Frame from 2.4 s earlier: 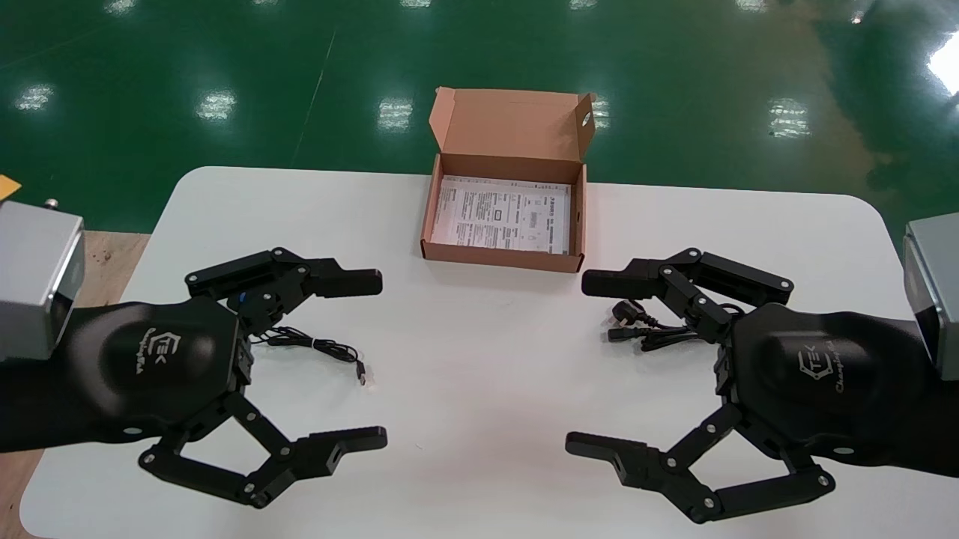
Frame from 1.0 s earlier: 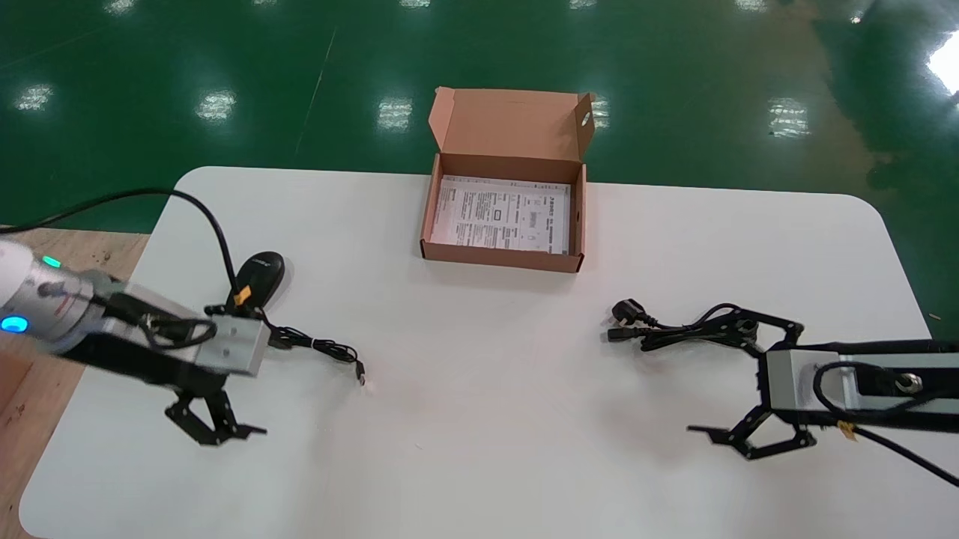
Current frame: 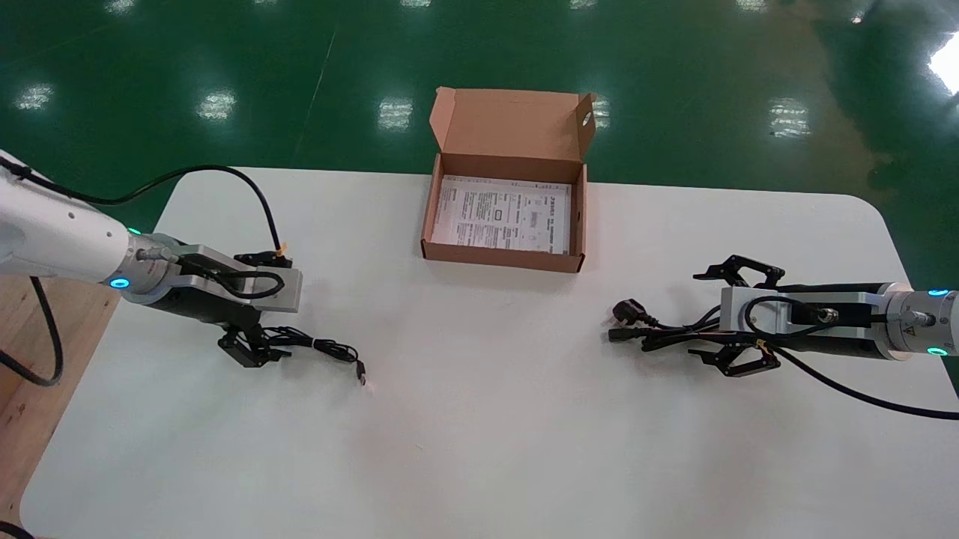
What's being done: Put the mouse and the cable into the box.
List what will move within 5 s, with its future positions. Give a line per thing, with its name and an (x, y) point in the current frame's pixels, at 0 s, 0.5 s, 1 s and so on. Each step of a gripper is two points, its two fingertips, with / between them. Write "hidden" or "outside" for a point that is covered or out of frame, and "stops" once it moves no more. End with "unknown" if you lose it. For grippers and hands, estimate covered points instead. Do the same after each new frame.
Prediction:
black wired mouse: (259, 281) (259, 281) (259, 281) (260, 275) (293, 223) (375, 106) (414, 7) (370, 10) (419, 70) (535, 238) (457, 172)
black power cable: (682, 326) (682, 326) (682, 323) (680, 315) (647, 282) (568, 213) (506, 165) (506, 199) (514, 220) stops
robot's left gripper: (281, 351)/(295, 297) (283, 349)/(296, 300) (289, 341)/(297, 309) (294, 330)/(297, 319) (301, 141)/(300, 136) outside outside outside outside (525, 125)/(524, 120) (518, 106)/(516, 102)
robot's right gripper: (705, 339)/(708, 282) (704, 337)/(706, 284) (699, 328)/(701, 293) (697, 316)/(698, 303) (679, 219)/(679, 214) (568, 143)/(568, 138) (526, 173)/(525, 169) (520, 191)/(520, 187) (573, 144)/(575, 127) (737, 84)/(756, 36) (836, 115)/(871, 47)

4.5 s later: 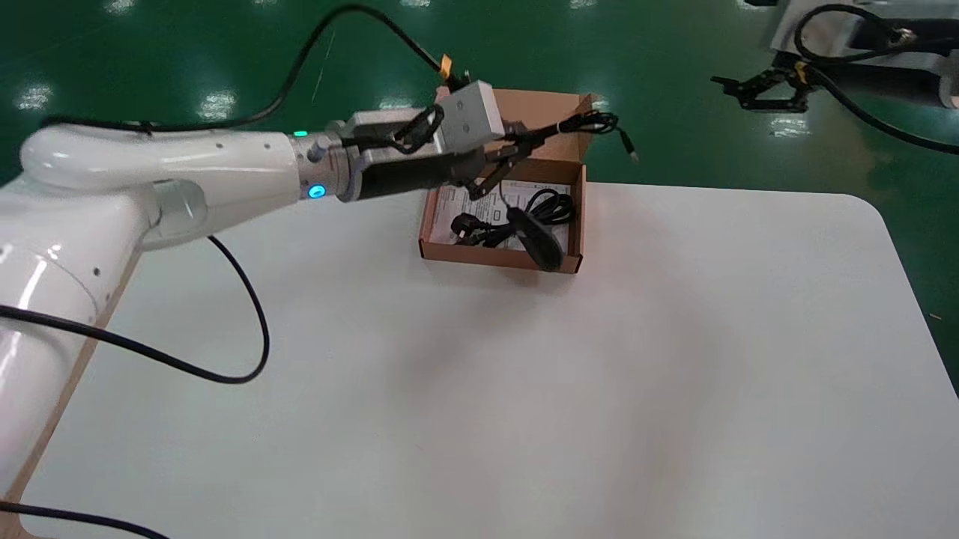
black wired mouse: (535, 238) (457, 172) (479, 214) (491, 204) stops
robot's left gripper: (525, 125)/(524, 120) (518, 106)/(516, 102) (506, 168)/(504, 165) (493, 199)/(490, 196) (497, 202)/(487, 193) (502, 208)/(477, 183) (483, 217)/(449, 175) (442, 263)/(413, 195) (383, 399)/(375, 283) (361, 459)/(364, 325) (367, 442)/(366, 314)
robot's right gripper: (737, 84)/(756, 36) (836, 115)/(871, 47) (867, 121)/(907, 48) (880, 133)/(919, 59) (870, 134)/(908, 60) (787, 140)/(829, 69) (705, 165)/(746, 96) (640, 227)/(674, 151) (595, 372)/(610, 263) (590, 441)/(596, 311) (591, 422)/(599, 298)

